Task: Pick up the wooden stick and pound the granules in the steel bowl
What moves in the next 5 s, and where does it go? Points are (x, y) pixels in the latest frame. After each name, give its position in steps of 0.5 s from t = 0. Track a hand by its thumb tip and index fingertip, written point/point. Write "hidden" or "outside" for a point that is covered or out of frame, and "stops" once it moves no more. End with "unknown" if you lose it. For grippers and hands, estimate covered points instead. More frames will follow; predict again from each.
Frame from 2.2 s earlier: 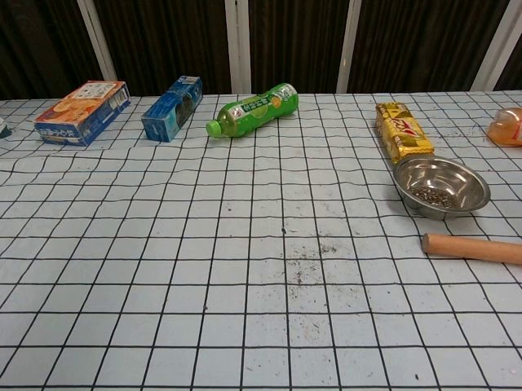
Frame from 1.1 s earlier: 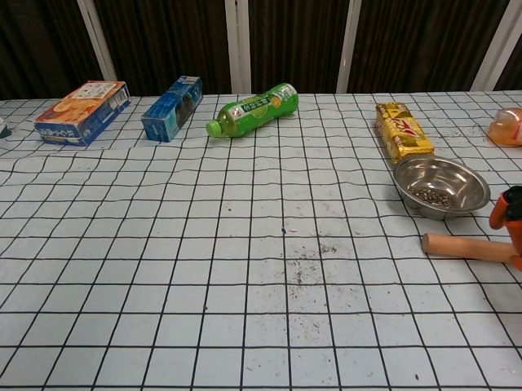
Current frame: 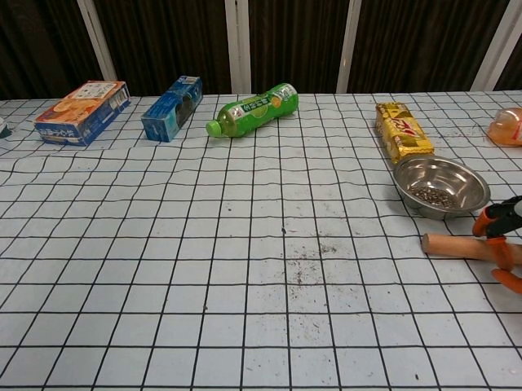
wooden stick: (475, 249) (476, 257) (479, 266) stops
right robot hand: (493, 271)/(508, 269) (488, 281)/(502, 277) (484, 285)/(500, 281) (487, 286)/(501, 281) (499, 285)/(499, 269) (512, 287)/(481, 239) (509, 289)/(464, 216) (490, 283)/(460, 237) (467, 283)/(446, 248) (460, 282)/(440, 248) (457, 275)/(442, 254)

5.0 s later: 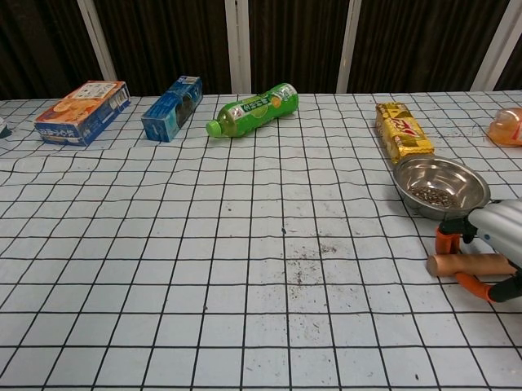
wooden stick: (479, 265) (480, 266) (484, 250) (495, 203) hidden hidden (494, 98) (461, 84) (464, 96) (465, 109) (466, 105)
right robot hand: (457, 275)/(442, 254) (458, 276)/(445, 255) (468, 257)/(454, 234) (485, 209)/(474, 181) outside outside outside (514, 5)/(520, 1) (507, 28)/(518, 18) (498, 50)/(514, 41) (501, 45)/(515, 36)

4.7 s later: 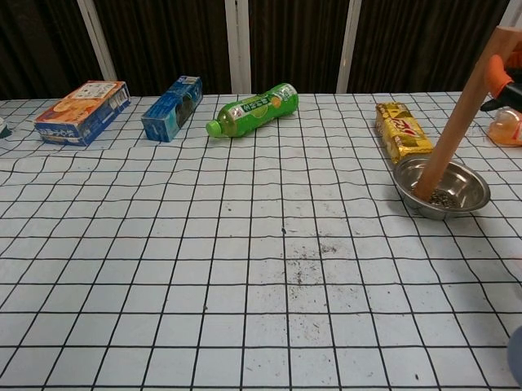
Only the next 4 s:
wooden stick: (463, 114) (468, 99) (466, 108) (462, 118) (481, 93) hidden (515, 179) (501, 254) (483, 259)
right robot hand: (495, 57)/(511, 48) (504, 37)/(517, 28) (499, 50)/(514, 40) (490, 65)/(507, 53) outside outside (520, 194)/(518, 165) (514, 264)/(487, 236) (519, 232)/(511, 193)

